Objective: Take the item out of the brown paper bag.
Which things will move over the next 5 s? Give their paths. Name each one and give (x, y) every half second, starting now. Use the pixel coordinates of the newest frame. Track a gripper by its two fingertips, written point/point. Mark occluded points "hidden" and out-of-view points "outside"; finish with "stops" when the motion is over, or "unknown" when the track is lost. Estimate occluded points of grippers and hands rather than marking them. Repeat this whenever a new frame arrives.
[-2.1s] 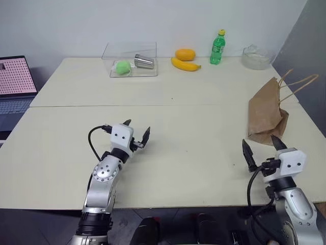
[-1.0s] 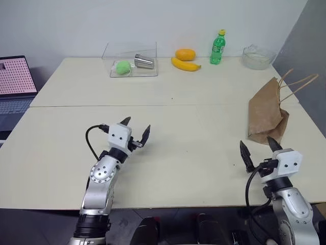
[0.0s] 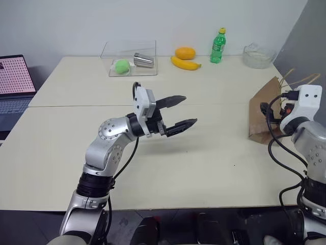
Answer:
brown paper bag: (268, 110) (268, 110) (268, 109) (257, 102) (221, 92) (179, 91) (163, 94) (167, 95) stops
left gripper: (186, 97)/(198, 119) (186, 96)/(197, 118) (185, 95)/(196, 116) (174, 99)/(188, 117) (152, 109)/(169, 120) (132, 115)/(152, 123) (124, 113)/(147, 122) (128, 111)/(151, 120) (134, 107)/(156, 118) (137, 99)/(158, 109) (140, 76)/(151, 83)
right gripper: (262, 104)/(289, 101) (276, 89)/(294, 86) (283, 78)/(291, 76) (264, 65)/(268, 63) (219, 49)/(222, 46) (170, 47)/(173, 44) (154, 57)/(156, 54) (161, 64)/(165, 59) (166, 73)/(175, 60) (171, 87)/(184, 61) (191, 128)/(205, 110)

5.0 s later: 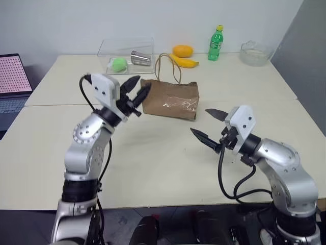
brown paper bag: (170, 96) (170, 96) (169, 101) (164, 111) (162, 124) stops
left gripper: (140, 76)/(151, 83) (142, 53)/(147, 56) (148, 77)/(151, 81) (143, 107)/(144, 110) (145, 131)/(144, 140) (148, 144)/(145, 159) (147, 144)/(142, 157) (151, 146)/(146, 160) (158, 145)/(154, 155) (164, 144)/(162, 150) (171, 138)/(170, 141)
right gripper: (191, 128)/(205, 110) (191, 128)/(210, 113) (193, 136)/(212, 121) (187, 148)/(204, 132) (181, 160)/(196, 141) (178, 173)/(190, 152) (180, 179)/(191, 158) (180, 179)/(191, 157) (179, 182)/(189, 159) (179, 184)/(187, 161) (173, 184)/(180, 160)

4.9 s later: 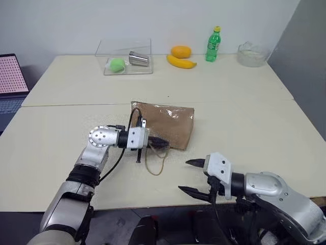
brown paper bag: (163, 127) (162, 124) (162, 122) (163, 118) (165, 112) (166, 110) (166, 108) (163, 110) (161, 114) (160, 118) (161, 118)
red ketchup bottle: hidden hidden hidden hidden hidden hidden (167, 113) (164, 114) (162, 115) stops
left gripper: (169, 142)/(169, 145) (176, 121)/(176, 123) (182, 117)/(181, 119) (181, 99)/(180, 101) (179, 78)/(179, 80) (180, 59)/(180, 62) (181, 43)/(181, 46) (179, 72)/(179, 74) (178, 81)/(178, 84) (179, 82)/(179, 84) (182, 81)/(182, 83)
right gripper: (178, 186)/(185, 162) (154, 177)/(159, 154) (154, 170)/(162, 158) (157, 163)/(162, 158) (160, 157)/(163, 155) (165, 158)/(167, 156) (169, 160)/(171, 157) (172, 168)/(179, 147) (166, 155)/(175, 129) (154, 133)/(165, 113) (150, 124)/(160, 109)

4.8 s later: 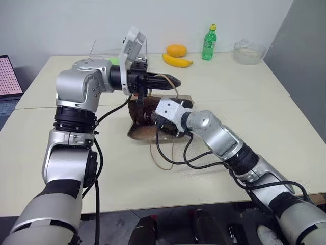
brown paper bag: (161, 118) (160, 117) (160, 117) (162, 117) (163, 116) (163, 117) (166, 116) (167, 114) (165, 110) (164, 107) (164, 104)
red ketchup bottle: (161, 117) (160, 117) (160, 117) (162, 117) (163, 117) (165, 112) (178, 69) (222, 58) (224, 71) stops
left gripper: (181, 82)/(181, 84) (184, 79)/(183, 82) (184, 79)/(183, 82) (182, 77)/(181, 80) (180, 75)/(179, 78) (178, 71)/(178, 74) (178, 70)/(178, 73) (175, 69)/(175, 72) (178, 69)/(177, 72) (169, 69)/(171, 73) (145, 69)/(156, 77)
right gripper: (150, 123)/(161, 109) (149, 126)/(159, 110) (150, 123)/(160, 109) (155, 124)/(164, 110) (160, 125)/(167, 111) (166, 122)/(173, 107) (177, 89)/(190, 68) (216, 82)/(233, 61) (226, 116)/(239, 97) (223, 127)/(236, 107) (211, 120)/(227, 101)

